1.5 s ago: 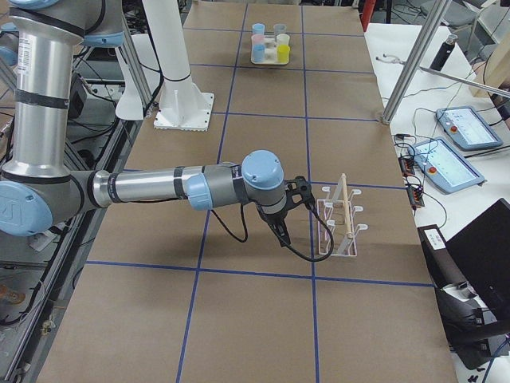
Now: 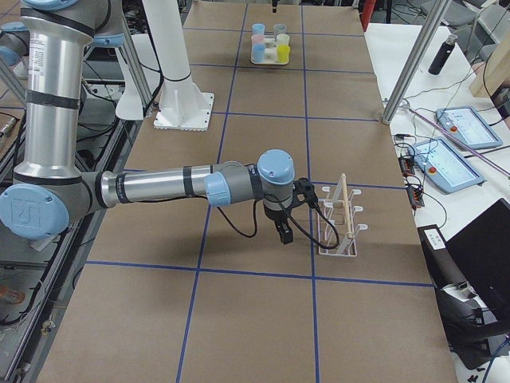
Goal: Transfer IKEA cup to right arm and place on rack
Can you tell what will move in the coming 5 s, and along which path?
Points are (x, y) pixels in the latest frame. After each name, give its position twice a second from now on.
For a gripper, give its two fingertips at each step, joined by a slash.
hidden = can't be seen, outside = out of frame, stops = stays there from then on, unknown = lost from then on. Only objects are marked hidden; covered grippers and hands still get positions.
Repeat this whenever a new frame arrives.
grey cup: (280, 31) (280, 31) (280, 31) (280, 31) (281, 27) (282, 23) (284, 21) (289, 28) (293, 36) hidden hidden
robot's left gripper: (276, 8)/(274, 14) (279, 13)/(278, 20) (281, 17)/(280, 23) (280, 20)/(279, 27) (280, 25)/(280, 29) (280, 27)/(280, 27) (284, 15)/(284, 15) (290, 11)/(290, 11) (291, 26)/(291, 26) (290, 62)/(290, 62) (289, 74)/(289, 73)
robot's right gripper: (273, 215)/(283, 239) (271, 216)/(281, 241) (271, 215)/(280, 239) (270, 214)/(280, 239) (270, 213)/(279, 238) (270, 212)/(279, 237) (271, 211)/(280, 235) (273, 202)/(279, 227) (282, 183)/(286, 208) (300, 139)/(300, 162) (307, 99)/(302, 121)

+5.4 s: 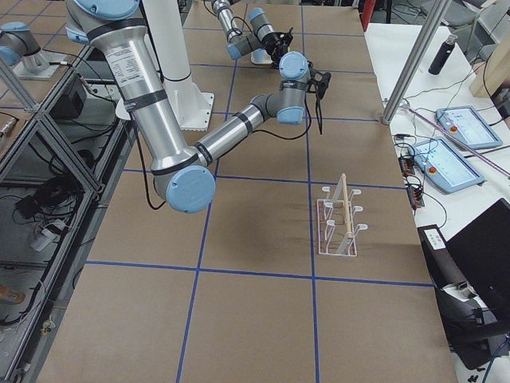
grey cup: hidden hidden hidden (293, 59) (294, 61) (295, 62) (298, 65) (302, 68) (308, 91) (318, 138) (325, 176)
robot's left gripper: (288, 72)/(289, 72) (289, 71)/(289, 70) (290, 68)/(290, 67) (290, 67)/(290, 66) (289, 67)/(290, 67) (289, 67)/(289, 66) (287, 69)/(290, 62) (284, 71)/(291, 55) (286, 71)/(293, 54) (286, 73)/(293, 57) (286, 74)/(293, 59)
robot's right gripper: (308, 75)/(300, 97) (308, 64)/(296, 83) (307, 60)/(293, 78) (305, 60)/(291, 77) (302, 60)/(288, 76) (302, 61)/(289, 76) (301, 61)/(290, 73) (303, 61)/(293, 73) (319, 86)/(309, 100) (327, 135)/(321, 152) (329, 174)/(325, 192)

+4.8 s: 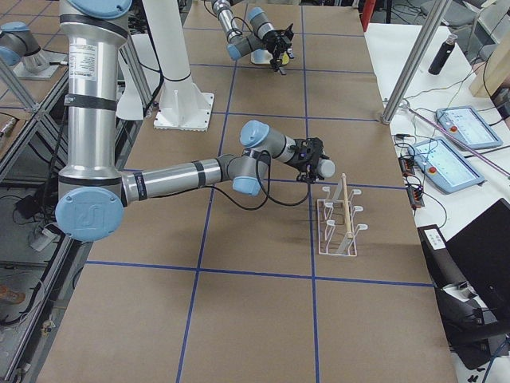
grey cup: (324, 168) (328, 189) (332, 210) (332, 214) (331, 220) (329, 227) (327, 232) stops
robot's left gripper: (286, 74)/(293, 59) (286, 75)/(293, 60) (286, 74)/(293, 60) (286, 74)/(293, 59) (286, 74)/(293, 59) (286, 73)/(293, 58) (297, 64)/(302, 50) (319, 44)/(321, 39) (314, 21)/(313, 25) (284, 16)/(280, 24) (268, 14)/(265, 22)
robot's right gripper: (327, 160)/(323, 178) (334, 192)/(329, 211) (339, 205)/(334, 223) (338, 209)/(333, 226) (339, 213)/(335, 230) (339, 213)/(333, 232) (339, 200)/(333, 223) (334, 176)/(329, 199) (325, 160)/(321, 184) (319, 151)/(316, 174) (315, 147)/(312, 170)

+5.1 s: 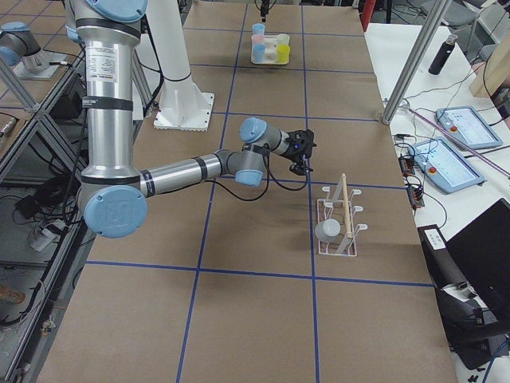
light blue cup: (258, 31) (258, 31) (258, 31) (258, 31) (262, 25) (270, 18) (282, 16) (289, 24) (291, 31) (286, 36) (282, 40)
robot's left gripper: (267, 15)/(264, 22) (264, 21)/(262, 28) (261, 24)/(259, 30) (260, 28)/(259, 29) (264, 19)/(264, 20) (272, 13)/(272, 13) (281, 12)/(281, 12) (287, 22)/(287, 22) (293, 36)/(293, 36) (287, 43)/(288, 43) (275, 47)/(275, 46)
robot's right gripper: (315, 147)/(312, 170) (314, 147)/(311, 169) (314, 146)/(310, 169) (313, 146)/(310, 168) (312, 145)/(309, 168) (311, 141)/(309, 164) (304, 125)/(302, 148) (289, 94)/(285, 117) (279, 70)/(274, 93) (280, 54)/(271, 75) (285, 46)/(274, 66)

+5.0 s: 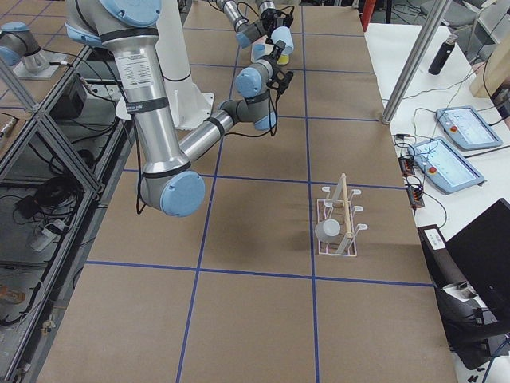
light blue cup: (282, 40) (279, 41) (277, 43) (275, 43) (274, 42) (276, 43) (278, 43) (290, 61) (308, 104) (311, 131) (311, 152)
robot's left gripper: (276, 46)/(276, 46) (273, 49)/(273, 49) (273, 52)/(273, 52) (271, 53)/(272, 52) (271, 52)/(271, 52) (271, 52)/(272, 51) (276, 51)/(283, 36) (286, 46)/(294, 28) (292, 48)/(299, 31) (295, 53)/(302, 37) (297, 57)/(304, 43)
robot's right gripper: (284, 46)/(274, 66) (286, 45)/(275, 64) (285, 44)/(274, 63) (286, 43)/(275, 61) (287, 43)/(276, 60) (284, 43)/(275, 56) (286, 43)/(277, 56) (299, 60)/(293, 74) (313, 97)/(310, 114) (323, 132)/(324, 148) (319, 149)/(322, 163)

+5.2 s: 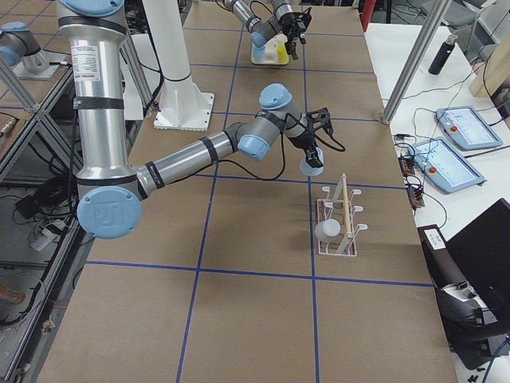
light blue cup: (312, 163) (316, 180) (323, 192) (327, 199) (327, 205) (327, 208) stops
robot's left gripper: (297, 59)/(304, 45) (297, 61)/(304, 47) (297, 61)/(304, 47) (297, 61)/(304, 47) (297, 61)/(304, 47) (298, 60)/(305, 46) (307, 51)/(310, 42) (305, 34)/(306, 29) (302, 28)/(301, 28) (297, 26)/(295, 31) (287, 29)/(285, 35)
robot's right gripper: (317, 155)/(320, 169) (323, 171)/(325, 186) (330, 182)/(331, 197) (335, 188)/(336, 202) (334, 196)/(335, 211) (334, 193)/(336, 213) (334, 181)/(335, 202) (326, 162)/(324, 183) (322, 157)/(319, 177) (319, 154)/(316, 175) (318, 155)/(315, 175)

